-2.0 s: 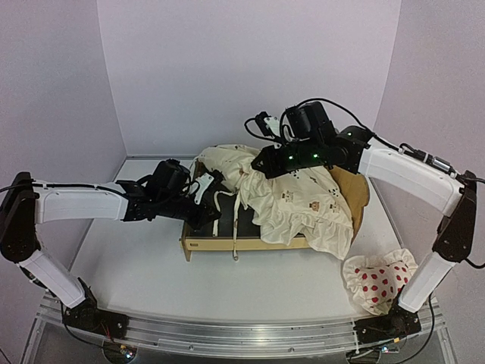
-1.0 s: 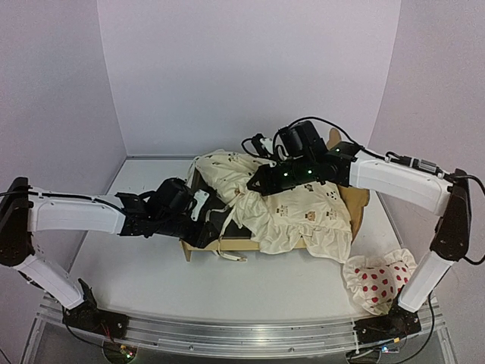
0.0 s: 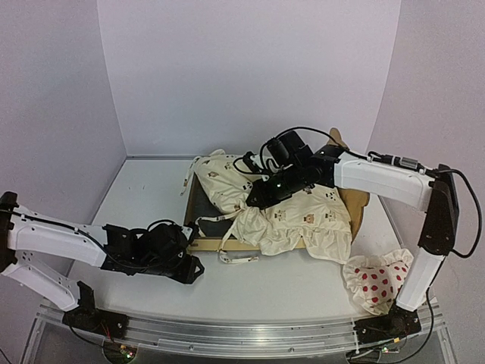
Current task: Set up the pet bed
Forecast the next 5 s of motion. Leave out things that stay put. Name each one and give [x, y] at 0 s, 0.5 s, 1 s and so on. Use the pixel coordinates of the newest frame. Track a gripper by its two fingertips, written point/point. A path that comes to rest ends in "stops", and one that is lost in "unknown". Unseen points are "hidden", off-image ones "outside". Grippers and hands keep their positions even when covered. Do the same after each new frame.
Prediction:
robot's left gripper: [190, 266]/[203, 271] [204, 268]/[219, 272] [206, 258]/[220, 261] [205, 257]/[223, 261] [216, 252]/[232, 254] [226, 249]/[226, 249] [224, 254]/[224, 254] [230, 262]/[230, 263] [223, 277]/[223, 277] [204, 281]/[204, 281] [194, 288]/[194, 288]
robot's right gripper: [249, 203]/[250, 203] [248, 206]/[249, 206] [255, 207]/[255, 207] [263, 203]/[264, 203] [263, 206]/[264, 205] [263, 209]/[264, 209] [260, 207]/[260, 207] [256, 207]/[256, 207] [237, 209]/[237, 209] [212, 217]/[220, 216] [213, 206]/[231, 204]

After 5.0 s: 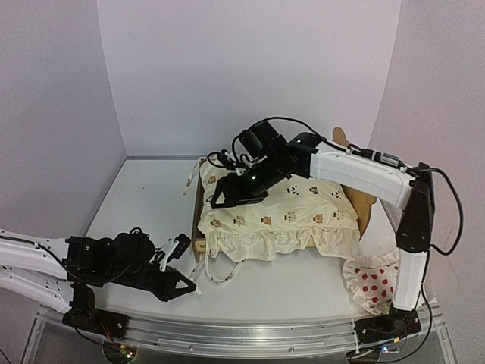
cream bear-print cushion: [277, 204] [276, 206] [274, 205] [273, 198] stops
robot's left gripper: [194, 288]/[194, 288] [192, 271]/[193, 271] [193, 281]/[193, 281] [193, 281]/[194, 281] [194, 283]/[194, 283] [196, 295]/[197, 296] [197, 294]/[198, 294] [192, 287]/[193, 288] [189, 284]/[189, 284] stops
robot's right gripper: [213, 206]/[231, 204] [239, 241]/[243, 239] [241, 257]/[242, 257] [239, 239]/[239, 239] [238, 235]/[240, 235] [245, 262]/[251, 260] [231, 281]/[240, 276] [208, 267]/[220, 261] [202, 262]/[203, 261] [192, 235]/[192, 235] [225, 239]/[225, 239]

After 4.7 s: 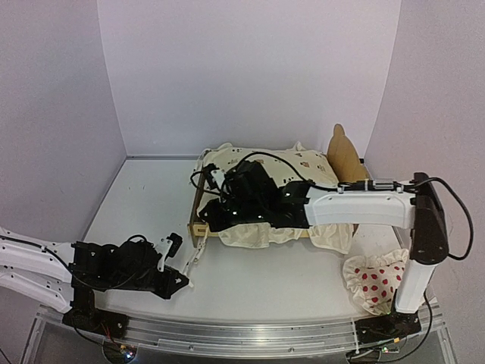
robot's left gripper: [186, 282]/[187, 282] [188, 281]/[188, 281] [191, 285]/[191, 285] [195, 283]/[195, 283] [200, 284]/[201, 284] [201, 284]/[201, 284] [211, 286]/[211, 286] [221, 296]/[221, 296] [216, 299]/[224, 303] [188, 283]/[203, 290] [172, 291]/[188, 297]
robot's right gripper: [201, 216]/[202, 216] [230, 245]/[230, 245] [243, 258]/[243, 258] [240, 260]/[240, 260] [244, 262]/[244, 262] [222, 257]/[222, 257] [217, 252]/[218, 252] [223, 255]/[223, 255] stops

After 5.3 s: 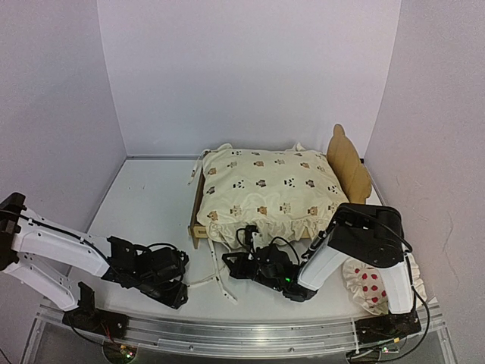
robot's left gripper: [171, 294]/[186, 300] [174, 289]/[190, 295] [188, 286]/[189, 286] [191, 282]/[191, 282] [210, 268]/[210, 268] [218, 259]/[219, 260] [225, 255]/[225, 255] [226, 256]/[226, 256] stops
robot's right gripper: [225, 256]/[225, 256] [225, 257]/[225, 257] [225, 258]/[225, 258] [226, 263]/[226, 263] [228, 267]/[228, 267] [230, 268]/[230, 268] [228, 273]/[236, 269] [243, 261]/[248, 258] [236, 260]/[241, 258] [232, 260]/[239, 258] [231, 256]/[238, 254]

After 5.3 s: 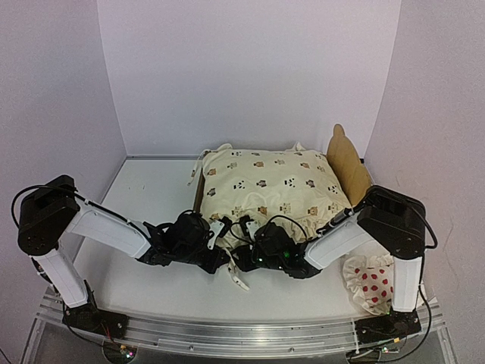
robot's left gripper: [228, 259]/[228, 259] [227, 258]/[227, 259] [217, 254]/[229, 261] [209, 248]/[223, 254] [196, 247]/[213, 253] [188, 254]/[208, 259] [188, 262]/[202, 265] [196, 270]/[205, 272] [201, 276]/[201, 276] [198, 274]/[198, 274] [194, 276]/[194, 276]
robot's right gripper: [230, 254]/[238, 252] [227, 260]/[232, 259] [228, 261]/[228, 261] [236, 264]/[236, 264] [226, 261]/[226, 261] [208, 244]/[208, 244] [196, 245]/[196, 245] [194, 245]/[194, 245] [199, 243]/[199, 243] [214, 227]/[214, 227] [225, 195]/[225, 195]

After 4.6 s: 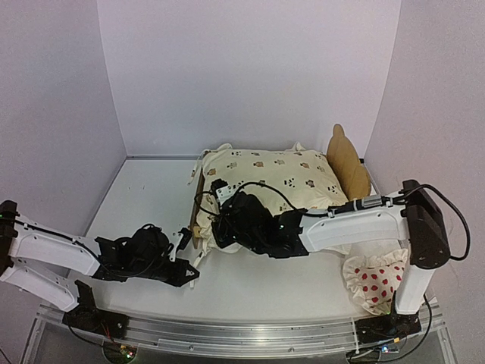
cream bear-print cushion: [273, 196] [273, 196] [273, 196] [272, 196] [272, 196] [271, 196] [271, 196] [271, 196] [261, 194] [246, 193] [225, 193]
wooden pet bed frame: [281, 195] [281, 195] [281, 195] [281, 195] [281, 195] [281, 195] [281, 195] [281, 195] [270, 193] [255, 191] [234, 191]
robot's left gripper: [197, 274]/[198, 274] [191, 276]/[192, 276] [190, 260]/[190, 260] [182, 247]/[182, 246] [181, 242]/[182, 242] [178, 238]/[180, 237] [147, 216]/[172, 210] [172, 215]/[193, 215] [171, 214]/[192, 214] [145, 174]/[176, 173] [229, 182]/[256, 203]
robot's right gripper: [218, 218]/[218, 218] [228, 184]/[228, 184] [237, 167]/[237, 167] [262, 178]/[262, 178] [278, 198]/[278, 198] [279, 227]/[290, 226] [313, 178]/[343, 173] [348, 175]/[376, 173] [353, 195]/[361, 195] [339, 195]/[342, 195] [312, 186]/[315, 186]

